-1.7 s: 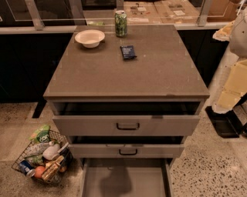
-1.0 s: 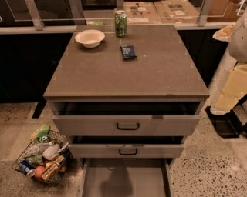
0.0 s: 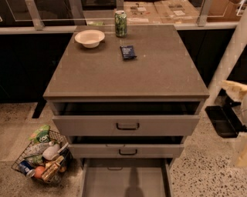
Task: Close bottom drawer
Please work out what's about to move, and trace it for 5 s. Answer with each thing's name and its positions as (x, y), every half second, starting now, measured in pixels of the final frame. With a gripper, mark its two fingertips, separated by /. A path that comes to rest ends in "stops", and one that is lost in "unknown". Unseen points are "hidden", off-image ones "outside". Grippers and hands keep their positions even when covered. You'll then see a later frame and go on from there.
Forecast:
robot gripper with yellow fingers: (220, 83)/(234, 165) (217, 95)/(233, 175) (214, 108)/(232, 185) (213, 125)/(233, 194) (215, 148)/(234, 195) (204, 163)/(219, 195) (200, 167)/(213, 195) (197, 168)/(208, 195) (189, 174)/(198, 195) (186, 181)/(193, 195) (180, 188)/(187, 195)

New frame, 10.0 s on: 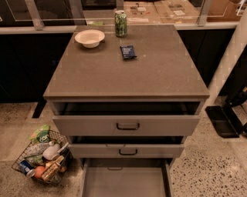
gray drawer with black handle: (127, 180) (127, 180) (127, 180) (127, 180) (127, 180) (127, 180) (127, 180) (127, 179) (127, 176) (127, 174) (127, 172)

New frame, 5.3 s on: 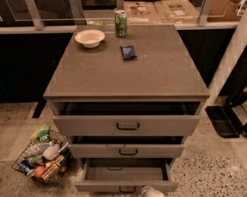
gray drawer with black handle: (127, 169) (127, 169) (127, 167) (126, 165) stops
robot gripper with yellow fingers: (145, 190)/(146, 195) (144, 189)/(146, 195) (144, 185)/(145, 195) (143, 183)/(145, 195) (143, 181)/(145, 194) (143, 179)/(144, 193) (143, 179)/(144, 193) (143, 180)/(145, 193) (144, 183)/(145, 195) (144, 186)/(146, 195) (144, 185)/(146, 195)

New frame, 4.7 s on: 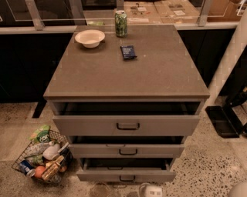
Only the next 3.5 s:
gray drawer with black handle: (126, 164) (126, 164) (126, 164) (126, 162) (126, 159) stops
robot gripper with yellow fingers: (144, 187)/(146, 195) (144, 185)/(146, 195) (144, 183)/(145, 194) (143, 180)/(145, 191) (142, 173)/(143, 184) (140, 170)/(142, 180) stops

